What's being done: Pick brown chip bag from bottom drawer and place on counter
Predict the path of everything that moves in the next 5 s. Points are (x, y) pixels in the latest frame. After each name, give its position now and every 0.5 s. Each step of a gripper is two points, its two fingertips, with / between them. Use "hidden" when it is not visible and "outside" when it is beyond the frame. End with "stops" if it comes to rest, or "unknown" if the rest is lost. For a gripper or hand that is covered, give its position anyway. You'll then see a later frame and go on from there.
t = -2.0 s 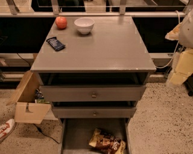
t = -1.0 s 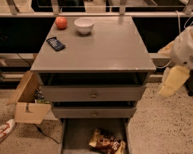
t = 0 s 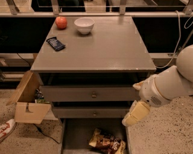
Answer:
robot gripper: (133, 86)/(124, 124) (133, 90)/(123, 127) (132, 94)/(122, 131) (127, 101)/(118, 136) (121, 108)/(114, 141) (118, 113)/(111, 143) (122, 115)/(111, 142) (119, 118)/(109, 143) (117, 119)/(107, 144) (115, 121)/(106, 145) (112, 124)/(103, 147)

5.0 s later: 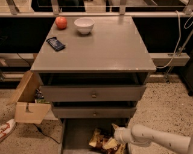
brown chip bag: (107, 143) (107, 143) (107, 143) (107, 143) (106, 143) (106, 143) (106, 142) (110, 138) (108, 140) (111, 140) (118, 139)
robot gripper: (112, 124)/(103, 147) (111, 127)/(102, 149) (110, 129)/(101, 151) (109, 132)/(100, 151) (107, 134)/(100, 148) (106, 136)/(101, 145) (105, 136)/(102, 141) (109, 132)/(107, 138) (108, 134)/(106, 140) (112, 135)/(111, 142) (120, 133)/(119, 142)

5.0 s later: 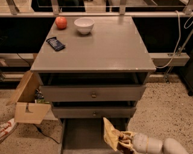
brown chip bag: (118, 139) (126, 134) (130, 131) (137, 125) (151, 114) (156, 105) (162, 96) (153, 72) (137, 54) (123, 41) (112, 41)
robot gripper: (120, 133)/(119, 142) (128, 128)/(127, 137) (132, 124)/(130, 134) (140, 117)/(138, 127) (158, 106)/(154, 116) (164, 96)/(160, 107) (171, 86)/(166, 98) (159, 62)/(155, 75) (142, 42)/(138, 54) (126, 28)/(122, 40) (113, 28)/(109, 38)

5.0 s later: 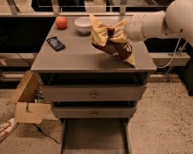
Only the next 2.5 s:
brown chip bag: (112, 41) (107, 38) (107, 38) (104, 42) (101, 46) (101, 47)
robot gripper: (113, 28)/(109, 38) (108, 26)/(104, 35) (109, 26)/(104, 35) (108, 23)/(102, 37) (116, 11)/(106, 40) (125, 3)/(110, 42)

